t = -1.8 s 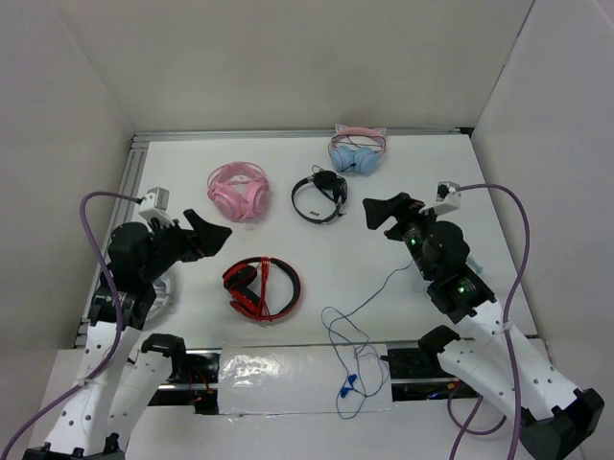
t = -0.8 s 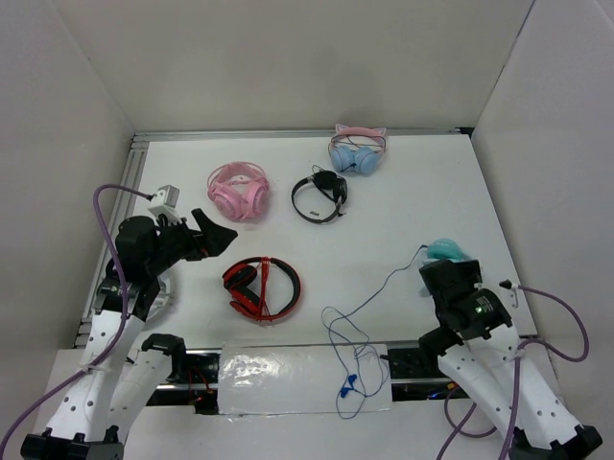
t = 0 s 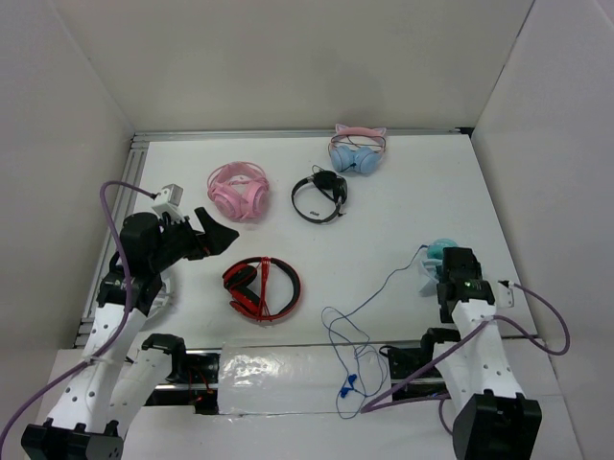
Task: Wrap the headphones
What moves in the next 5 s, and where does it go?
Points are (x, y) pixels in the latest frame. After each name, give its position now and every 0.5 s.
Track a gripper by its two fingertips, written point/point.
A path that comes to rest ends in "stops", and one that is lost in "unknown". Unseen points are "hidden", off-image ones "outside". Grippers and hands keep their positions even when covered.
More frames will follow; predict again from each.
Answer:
teal cat-ear headphones: (448, 268) (443, 266) (436, 267) (429, 257) (414, 237) (347, 226) (323, 227) (317, 232) (314, 233) (310, 229) (303, 222)
robot's left gripper: (213, 235)/(237, 231) (211, 235)/(236, 230) (211, 236)/(236, 231) (209, 236)/(234, 230) (224, 235)/(246, 236) (269, 233)/(281, 247) (289, 231)/(307, 240) (287, 220)/(306, 231) (292, 218)/(300, 222) (289, 212)/(298, 216) (286, 204)/(295, 208)
robot's right gripper: (445, 279)/(448, 312) (439, 282)/(442, 299) (446, 280)/(449, 293) (444, 288)/(444, 289) (432, 248)/(434, 250) (359, 230)/(362, 229) (343, 218)/(346, 217) (337, 224)/(340, 222) (333, 223)/(336, 221) (330, 219)/(333, 217) (309, 223)/(340, 204)

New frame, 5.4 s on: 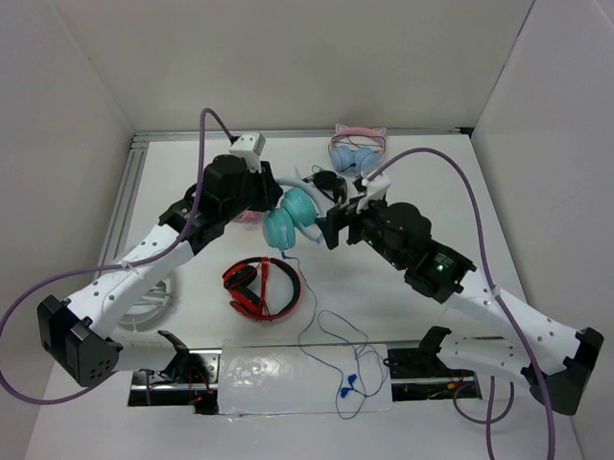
teal cat-ear headphones: (295, 211) (282, 177) (266, 142) (252, 132) (250, 128) (249, 126) (248, 126) (250, 151) (260, 206) (272, 235) (285, 212)
thin blue cable: (342, 345) (340, 339) (336, 334) (333, 332) (332, 332) (332, 332) (334, 330) (336, 320) (344, 301) (359, 287) (369, 283)
robot's left gripper: (272, 188)/(282, 189) (249, 184)/(259, 181) (229, 127)/(238, 121) (216, 127)/(224, 121) (215, 121)/(223, 114) (216, 122)/(224, 115) (215, 118)/(223, 111) (223, 129)/(230, 124) (256, 181)/(261, 183) (270, 212)/(276, 215) (256, 206)/(264, 204)
robot's right gripper: (316, 218)/(348, 200) (317, 248)/(347, 234) (308, 282)/(331, 263) (304, 295)/(329, 278) (295, 326)/(315, 305) (299, 314)/(306, 307) (305, 307)/(305, 307) (322, 276)/(322, 276) (360, 221)/(360, 221) (372, 167)/(372, 167) (348, 159)/(348, 159)

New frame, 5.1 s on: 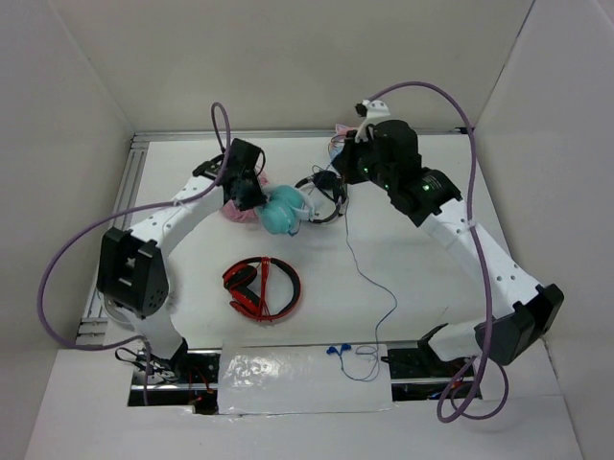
teal cat-ear headphones: (287, 208) (289, 198) (285, 178) (278, 170) (274, 168) (274, 173) (283, 198) (291, 216) (292, 211) (293, 203) (292, 197)
thin blue cable: (370, 283) (350, 283) (341, 281) (330, 280) (324, 284) (325, 288) (339, 280) (351, 272) (352, 272) (350, 277) (346, 281)
robot's left gripper: (255, 206)/(263, 203) (260, 210)/(266, 205) (257, 197)/(262, 192) (248, 182)/(254, 176) (245, 186)/(250, 180) (251, 177)/(256, 172) (269, 182)/(274, 182) (274, 193)/(280, 196) (275, 188)/(280, 190) (268, 190)/(274, 190) (268, 193)/(272, 192)
robot's right gripper: (333, 162)/(333, 162) (271, 180)/(271, 180) (278, 251)/(278, 251) (294, 246)/(294, 246) (260, 259)/(260, 259) (290, 256)/(290, 256) (320, 209)/(320, 209) (332, 188)/(332, 188) (327, 199)/(327, 199) (301, 226)/(301, 226) (276, 241)/(276, 241)

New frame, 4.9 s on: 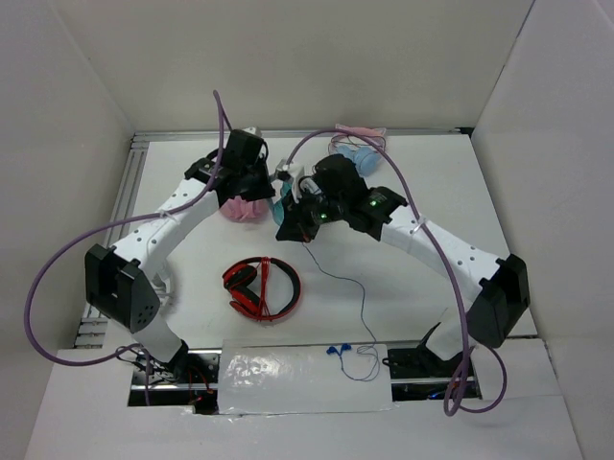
teal cat-ear headphones: (293, 198) (288, 191) (277, 181) (272, 175) (265, 168) (265, 184) (278, 209) (290, 223) (295, 212) (299, 203) (292, 193)
thin blue cable: (348, 281) (340, 282) (332, 278) (329, 280) (322, 278) (320, 272) (330, 266) (339, 263) (335, 269) (322, 270) (316, 263)
robot's left gripper: (269, 193)/(273, 192) (260, 185)/(264, 184) (254, 178)/(258, 176) (255, 171)/(257, 170) (253, 157)/(255, 155) (253, 165)/(255, 165) (270, 189)/(273, 189) (272, 210)/(276, 211) (268, 202)/(273, 201) (275, 206)/(278, 204) (274, 188)/(278, 186)
robot's right gripper: (276, 238)/(276, 237) (287, 253)/(287, 253) (283, 249)/(284, 249) (285, 254)/(289, 250) (289, 254)/(291, 252) (300, 238)/(300, 238) (327, 198)/(327, 198) (334, 195)/(334, 195) (308, 225)/(308, 225) (286, 244)/(287, 244) (294, 248)/(296, 246)

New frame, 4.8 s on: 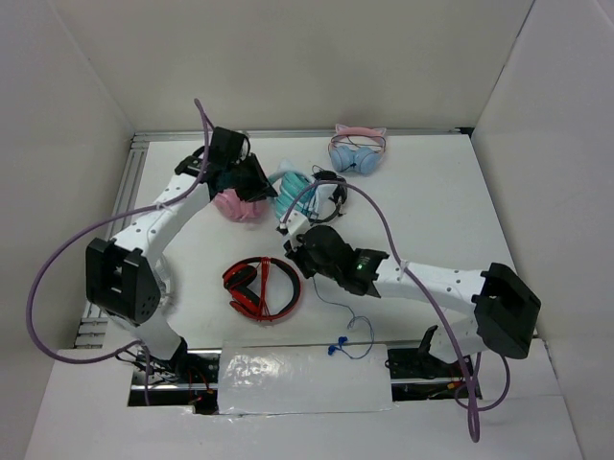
teal cat-ear headphones: (296, 195) (287, 192) (278, 191) (280, 214) (293, 229) (295, 216) (300, 196) (298, 187) (283, 190) (293, 221) (294, 235)
thin blue cable: (317, 268) (315, 256) (309, 252) (313, 248) (316, 236) (315, 226) (308, 226) (305, 211) (294, 214) (308, 238) (308, 253)
robot's left gripper: (273, 196)/(277, 194) (268, 190)/(271, 188) (268, 181)/(270, 179) (268, 195)/(270, 195) (278, 213)/(282, 213) (272, 204)/(276, 204) (274, 196)/(278, 194) (274, 190)/(277, 188) (269, 187)/(272, 185) (284, 201)/(286, 201) (280, 213)/(283, 214)
robot's right gripper: (292, 256)/(293, 254) (301, 254)/(303, 252) (309, 275)/(310, 275) (333, 243)/(333, 243) (346, 202)/(346, 202) (327, 230)/(327, 230) (291, 265)/(291, 265) (297, 278)/(297, 278) (315, 272)/(315, 272) (330, 232)/(330, 232) (333, 221)/(333, 221)

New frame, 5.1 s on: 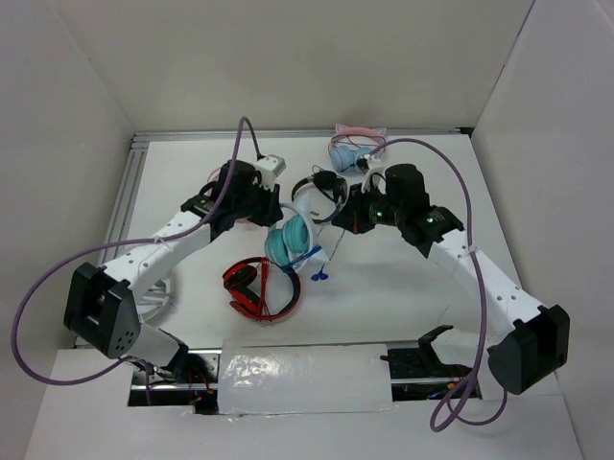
teal cat-ear headphones: (294, 236) (299, 221) (305, 208) (305, 204) (307, 205) (305, 209) (304, 234) (299, 238) (306, 247) (313, 250) (318, 248)
thin blue cable: (308, 254) (314, 237) (311, 227) (316, 221) (316, 225) (313, 231) (313, 254) (309, 258) (314, 268) (323, 268) (328, 265)
robot's left gripper: (279, 213)/(282, 215) (276, 205)/(280, 205) (281, 205)/(284, 204) (280, 200)/(283, 198) (291, 196)/(294, 195) (292, 197)/(294, 196) (298, 209)/(300, 210) (290, 215)/(293, 217) (296, 224)/(300, 226) (294, 229)/(297, 230) (292, 240)/(295, 240)
robot's right gripper: (333, 221)/(333, 221) (311, 251)/(311, 251) (302, 260)/(302, 259) (308, 251)/(310, 250) (312, 246)/(320, 242) (309, 247)/(312, 245) (331, 228)/(335, 226) (338, 252)/(341, 251) (327, 262)/(330, 261) (332, 245)/(336, 245) (333, 239)/(337, 239)

